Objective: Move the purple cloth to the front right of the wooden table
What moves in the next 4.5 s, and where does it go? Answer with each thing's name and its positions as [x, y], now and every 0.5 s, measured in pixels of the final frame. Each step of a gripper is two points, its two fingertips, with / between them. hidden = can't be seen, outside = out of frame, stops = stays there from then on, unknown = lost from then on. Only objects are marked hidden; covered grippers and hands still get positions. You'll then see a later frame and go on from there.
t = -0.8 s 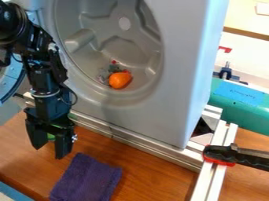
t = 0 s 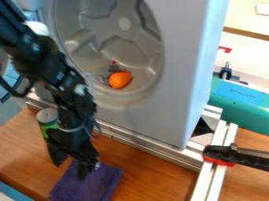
purple cloth: [86, 183] [91, 184] [95, 186] [106, 188] [145, 194] [145, 198] stops
black gripper: [57, 165]/[81, 178] [66, 173]/[90, 185] [75, 180]/[99, 192] [89, 187]/[115, 197] [127, 193]/[153, 199] [123, 199]/[151, 199] [94, 189]/[121, 199] [44, 156]/[67, 173] [22, 118]/[39, 135] [21, 117]/[37, 134]

